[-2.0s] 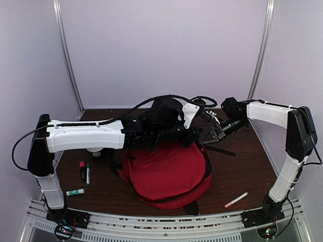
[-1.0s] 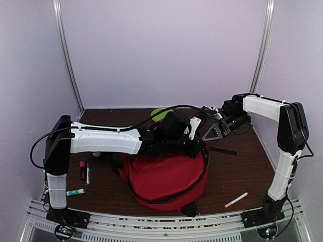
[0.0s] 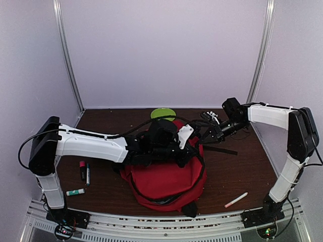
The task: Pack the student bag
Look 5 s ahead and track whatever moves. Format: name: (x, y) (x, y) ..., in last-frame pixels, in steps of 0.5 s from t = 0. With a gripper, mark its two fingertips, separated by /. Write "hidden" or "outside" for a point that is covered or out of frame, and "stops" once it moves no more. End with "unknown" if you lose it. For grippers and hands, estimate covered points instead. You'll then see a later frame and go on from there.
red backpack: (166, 165) (168, 166) (167, 165) (169, 165) (169, 165) (169, 165) (176, 159) (183, 157) stops
left gripper: (198, 153)/(197, 151) (200, 166)/(199, 163) (199, 171)/(198, 168) (194, 183)/(191, 180) (189, 196)/(184, 190) (176, 196)/(172, 191) (162, 176)/(160, 172) (155, 168)/(153, 164) (158, 174)/(156, 169) (164, 184)/(162, 179) (170, 194)/(167, 189)
right gripper: (198, 142)/(200, 144) (203, 143)/(204, 146) (205, 145)/(207, 147) (220, 155)/(224, 165) (213, 166)/(219, 177) (205, 171)/(209, 176) (203, 172)/(205, 175) (200, 170)/(203, 176) (203, 159)/(207, 170) (199, 166)/(204, 175) (195, 172)/(200, 179)

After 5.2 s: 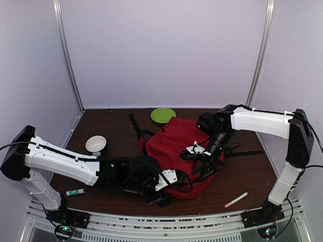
left gripper: (172, 197)/(169, 192) (169, 192)/(167, 188) (167, 187)/(165, 183) (181, 177)/(179, 174) (195, 168)/(193, 165) (197, 166)/(195, 163) (197, 164)/(196, 162) (197, 162)/(196, 160) (193, 168)/(193, 166) (194, 180)/(194, 177) (200, 180)/(200, 177)
right gripper: (193, 174)/(199, 181) (193, 177)/(197, 181) (193, 179)/(196, 180) (195, 169)/(198, 171) (197, 159)/(199, 161) (199, 162)/(201, 168) (200, 167)/(202, 176) (199, 170)/(200, 176) (201, 172)/(203, 179) (203, 175)/(207, 182) (203, 175)/(206, 181)

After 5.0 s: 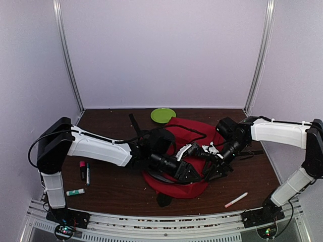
red backpack: (182, 157) (181, 157) (181, 157) (180, 156) (179, 156) (177, 155) (176, 156) stops
left gripper: (201, 179)/(200, 177) (201, 180)/(201, 177) (198, 179)/(198, 176) (194, 176)/(195, 173) (189, 173)/(189, 171) (182, 171)/(183, 169) (174, 169)/(175, 167) (171, 170)/(172, 168) (175, 175)/(176, 173) (178, 179)/(178, 177) (178, 179)/(178, 177)
right gripper: (203, 175)/(206, 181) (203, 175)/(207, 181) (203, 174)/(207, 182) (203, 173)/(207, 182) (201, 172)/(204, 180) (198, 172)/(200, 177) (200, 171)/(202, 174) (202, 161)/(202, 171) (202, 152)/(202, 169) (203, 155)/(203, 168) (203, 157)/(203, 170)

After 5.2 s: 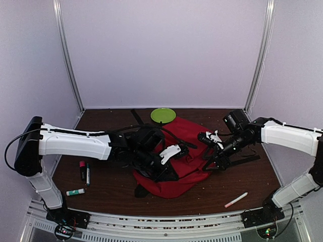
red backpack: (174, 156) (175, 155) (175, 156) (175, 156) (176, 156) (179, 155) (185, 155) (194, 156) stops
left gripper: (178, 179)/(178, 177) (176, 174)/(176, 172) (175, 176)/(175, 174) (175, 176)/(175, 174) (172, 177)/(173, 174) (169, 177)/(170, 174) (159, 173)/(159, 171) (164, 171)/(163, 168) (197, 181)/(194, 178) (206, 185)/(203, 182) (207, 186)/(205, 183)
right gripper: (203, 158)/(203, 170) (195, 164)/(199, 178) (183, 170)/(187, 186) (174, 172)/(180, 181) (173, 176)/(177, 180) (188, 171)/(191, 174) (208, 166)/(210, 169) (225, 169)/(228, 172) (226, 166)/(228, 176) stops

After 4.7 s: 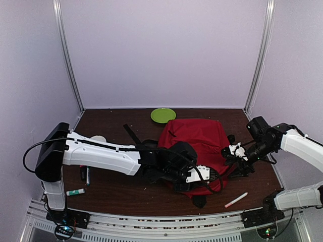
left gripper: (206, 186)/(203, 182) (207, 186)/(205, 183) (207, 185)/(205, 182) (205, 184)/(204, 182) (205, 185)/(205, 183) (205, 185)/(205, 183) (200, 185)/(200, 183) (184, 181)/(184, 179) (175, 177)/(175, 175) (175, 172)/(175, 170) (183, 174)/(183, 171)
right gripper: (225, 164)/(227, 177) (224, 164)/(227, 177) (224, 164)/(227, 177) (224, 165)/(227, 177) (223, 168)/(226, 180) (221, 173)/(224, 184) (214, 178)/(217, 184) (216, 178)/(219, 180) (224, 175)/(227, 181) (221, 174)/(224, 185) (192, 169)/(195, 181)

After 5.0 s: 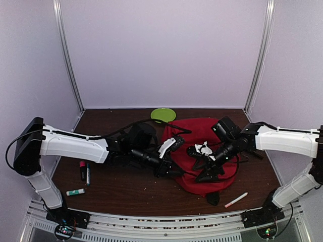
red backpack: (200, 155) (200, 156) (199, 159) (197, 161) stops
left gripper: (184, 174)/(184, 171) (179, 172)/(179, 169) (167, 164)/(167, 162) (159, 159)/(159, 157) (147, 159)/(151, 142) (166, 152)/(175, 143) (162, 153)/(162, 148) (141, 163)/(136, 158) (120, 173)/(110, 167) (108, 172)/(97, 168) (96, 170)/(85, 169)
right gripper: (192, 169)/(195, 181) (189, 177)/(190, 179) (193, 181)/(194, 183) (183, 180)/(184, 183) (187, 150)/(188, 158) (198, 142)/(200, 143) (200, 141)/(201, 145) (202, 135)/(202, 141) (204, 129)/(202, 138) (206, 127)/(204, 136) (208, 126)/(205, 135)

